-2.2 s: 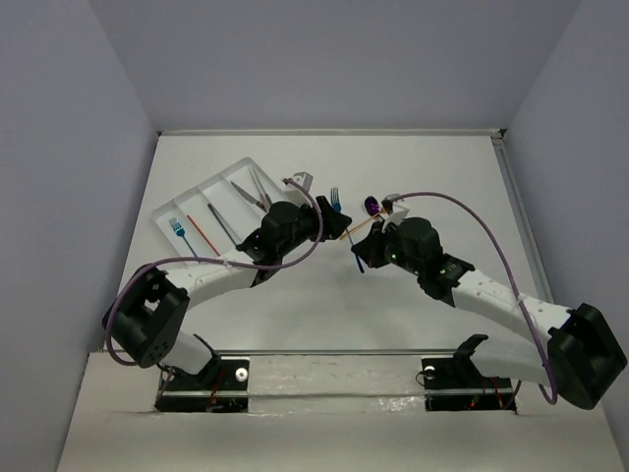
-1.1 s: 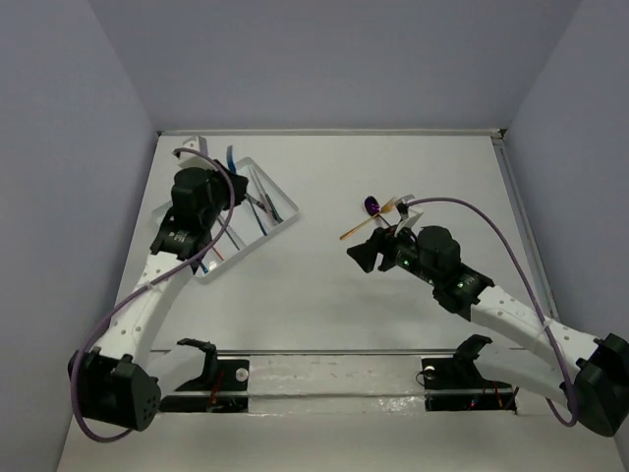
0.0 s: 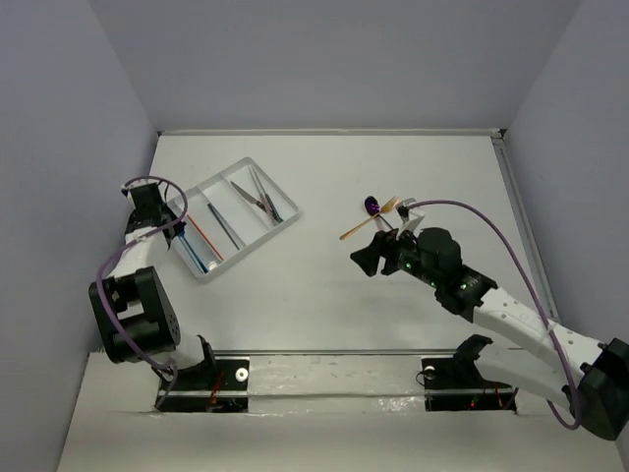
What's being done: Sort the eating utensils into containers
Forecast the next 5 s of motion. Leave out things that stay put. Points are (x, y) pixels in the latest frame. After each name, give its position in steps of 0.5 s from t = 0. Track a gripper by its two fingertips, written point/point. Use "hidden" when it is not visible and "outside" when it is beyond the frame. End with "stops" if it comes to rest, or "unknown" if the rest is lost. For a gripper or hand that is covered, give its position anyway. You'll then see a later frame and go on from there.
gold fork: (371, 217) (371, 217) (371, 217) (371, 217) (371, 217) (374, 219) (375, 223) (361, 227) (338, 238) (326, 237) (230, 205)
silver spoon with pink handle: (381, 230) (381, 230) hidden (381, 230) (381, 230) (381, 226) hidden (396, 222) stops
robot's left gripper: (171, 229)/(175, 226) (172, 205)/(202, 187) (226, 188)/(261, 188) (248, 197)/(282, 207) (249, 198)/(282, 209) (253, 199)/(286, 209) (275, 212)/(303, 218) (312, 222)/(333, 223) (322, 220)/(337, 218) (330, 216)/(331, 216) (226, 181)/(227, 180)
robot's right gripper: (349, 255)/(366, 248) (354, 254)/(372, 250) (348, 241)/(372, 242) (347, 225)/(368, 229) (356, 221)/(368, 224) (371, 223)/(371, 223) (382, 228)/(382, 228) (360, 236)/(360, 236) (337, 245)/(337, 245) (330, 252)/(340, 246) (334, 255)/(357, 240)

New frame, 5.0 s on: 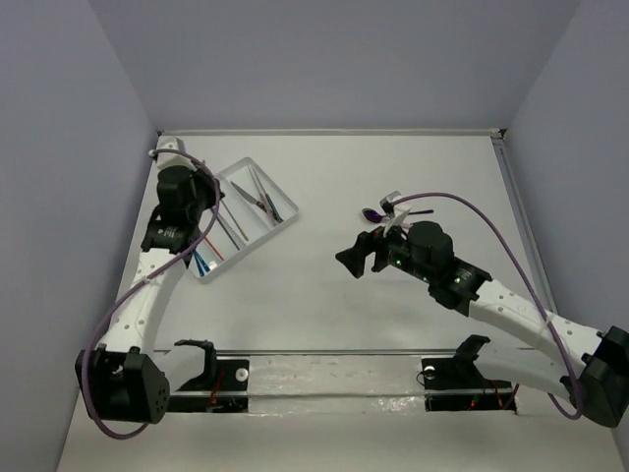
gold fork: (223, 203) (188, 223) (185, 236) (189, 245) (189, 245) (189, 245) hidden hidden (189, 245) stops
purple spoon: (394, 214) (394, 214) (394, 214) (394, 214) (394, 214) (394, 214) (394, 213) (395, 210) (393, 208) (380, 214) (371, 221)
silver spoon with pink handle: (396, 222) (396, 222) (396, 222) (396, 222) (396, 222) (396, 222) (396, 222) (396, 222) (396, 223) (386, 233) (376, 238)
robot's left gripper: (217, 181)/(219, 181) (173, 212)/(174, 211) (158, 225)/(178, 213) (179, 197)/(209, 182) (218, 202)/(254, 208) (237, 214)/(271, 230) (233, 219)/(269, 234) (232, 219)/(268, 233) (234, 219)/(270, 233) stops
robot's right gripper: (335, 255)/(358, 240) (341, 257)/(365, 243) (343, 256)/(368, 242) (356, 249)/(380, 242) (387, 239)/(410, 240) (401, 216)/(410, 215) (406, 218)/(426, 211) (397, 213)/(415, 203) (390, 216)/(393, 214) (374, 226)/(377, 225) (362, 223)/(382, 221)

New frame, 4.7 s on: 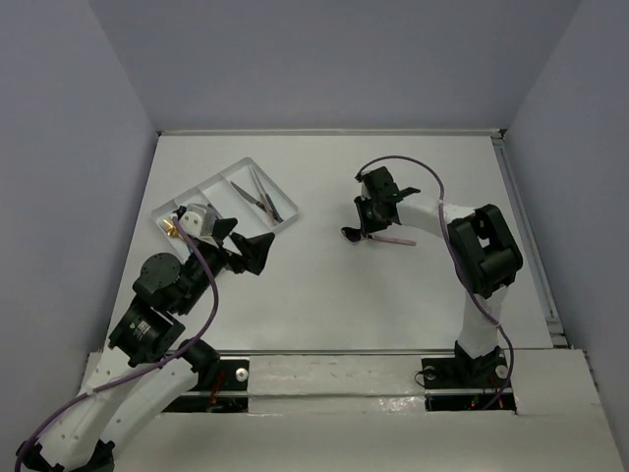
purple spoon: (371, 220) (371, 222) (370, 221) (372, 220) (351, 203) (279, 197) (235, 200) (234, 213) stops
robot's left gripper: (237, 219)/(273, 233) (238, 219)/(274, 233) (238, 219)/(273, 233) (238, 219)/(274, 233) (237, 219)/(273, 233) (209, 215)/(248, 222) (202, 211)/(242, 214) stops
robot's right gripper: (364, 230)/(368, 229) (362, 217)/(385, 218) (366, 222)/(383, 225) (375, 220)/(375, 220) (361, 207)/(361, 207) (285, 187)/(285, 187) (223, 194)/(223, 194) (226, 209)/(233, 204) (259, 205)/(269, 197) (378, 231)/(392, 228) (378, 245)/(399, 235)

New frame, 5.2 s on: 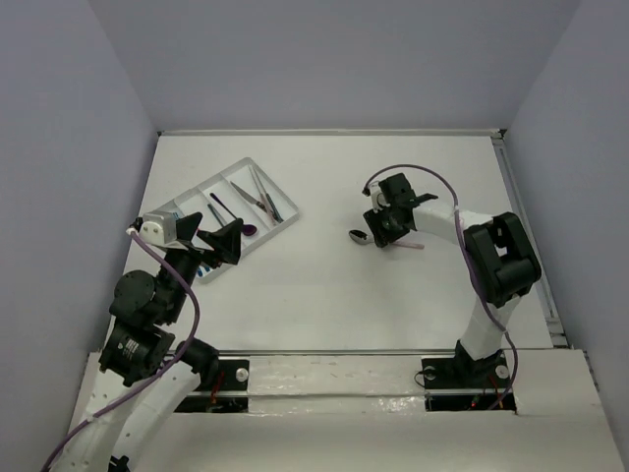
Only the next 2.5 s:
silver spoon with pink handle: (383, 242) (359, 243) (270, 198) (246, 200) (242, 207) (243, 208)
robot's right gripper: (377, 244)/(386, 239) (367, 248)/(369, 247) (263, 196)/(264, 195) (237, 203)/(239, 202) (228, 211)/(245, 202) (259, 194)/(284, 177)

